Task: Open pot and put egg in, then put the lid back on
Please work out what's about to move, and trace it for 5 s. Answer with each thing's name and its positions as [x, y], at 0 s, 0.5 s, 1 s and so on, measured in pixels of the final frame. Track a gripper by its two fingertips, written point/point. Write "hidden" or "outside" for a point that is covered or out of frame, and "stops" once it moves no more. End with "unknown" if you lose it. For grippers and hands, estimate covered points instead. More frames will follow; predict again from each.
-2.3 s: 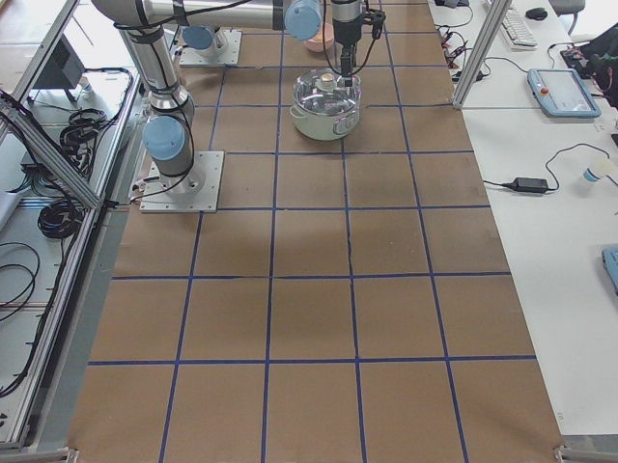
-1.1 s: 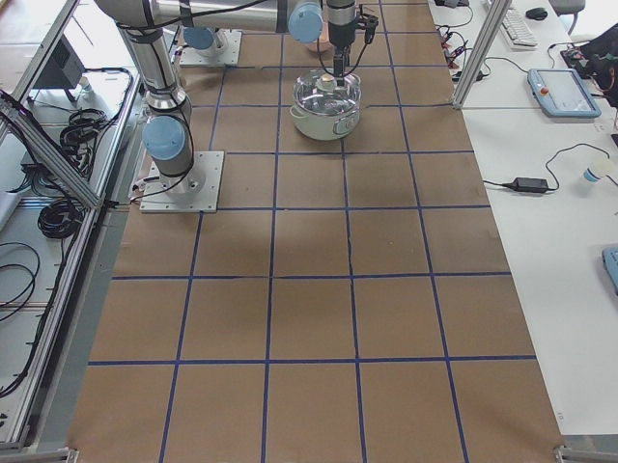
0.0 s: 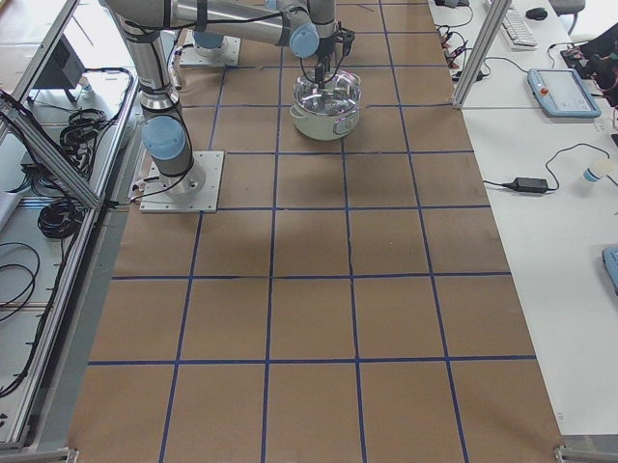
glass pot lid: [327, 92] [335, 88] [343, 84] [350, 80] [354, 88] [357, 97] [358, 102] stops
robot's left gripper: outside/[321, 11] [324, 10]/[318, 20] [321, 17]/[314, 27] [320, 25]/[313, 35] [320, 28]/[313, 38] [322, 31]/[315, 41] [321, 33]/[315, 44] [321, 33]/[315, 44] [323, 34]/[318, 45] stops
robot's right gripper: [326, 73]/[321, 90] [327, 79]/[323, 90] [330, 78]/[328, 87] [350, 65]/[347, 75] [359, 75]/[356, 85] [359, 82]/[356, 92] [359, 86]/[357, 96] stops

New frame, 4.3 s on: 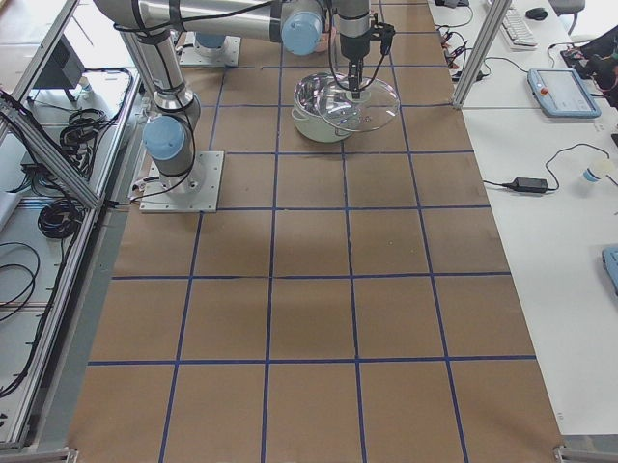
robot's left gripper: [323, 35]/[319, 46] [322, 36]/[319, 47] [322, 38]/[319, 48] [321, 40]/[319, 49] [321, 43]/[319, 50] [321, 44]/[320, 49] [324, 40]/[323, 46] [333, 33]/[331, 39] [341, 34]/[340, 39] [340, 59]/[338, 64] [341, 81]/[339, 86]

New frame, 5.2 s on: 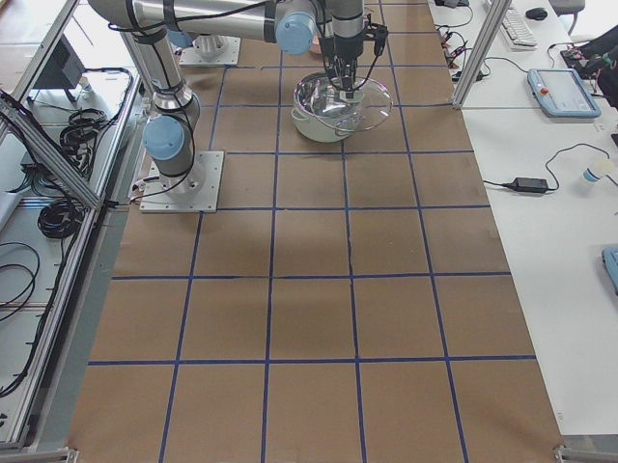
glass pot lid: [351, 104] [351, 104] [351, 104] [350, 103] [348, 100] [345, 97] [340, 88] [336, 87] [332, 90] stops
robot's left gripper: [344, 86]/[342, 92] [345, 91]/[343, 97] [355, 67]/[352, 78] [346, 16]/[346, 27] outside outside stops
robot's right gripper: [352, 88]/[350, 98] [352, 88]/[350, 98] [352, 88]/[350, 98] [352, 88]/[350, 98] [352, 88]/[350, 98] [347, 83]/[345, 94] [340, 72]/[337, 81] [337, 70]/[334, 80] [333, 75]/[331, 85] stops

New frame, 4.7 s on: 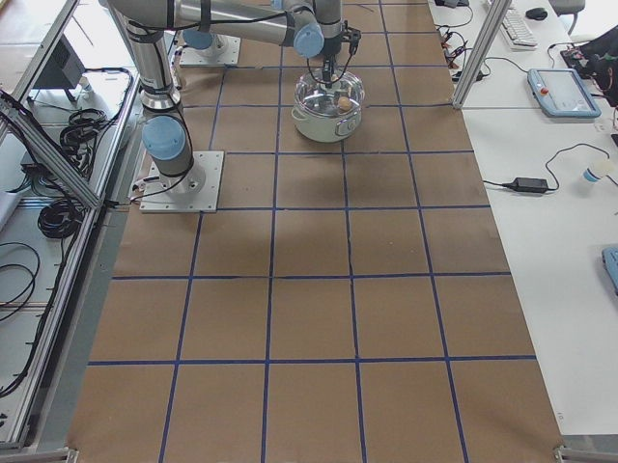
robot's right gripper: [330, 79]/[328, 88] [332, 76]/[330, 85] [331, 76]/[328, 85] [331, 76]/[327, 85] [330, 79]/[326, 88] [330, 79]/[326, 88] [330, 79]/[326, 88] [332, 76]/[327, 88] [342, 70]/[336, 88] [344, 80]/[339, 99] [345, 76]/[339, 95]

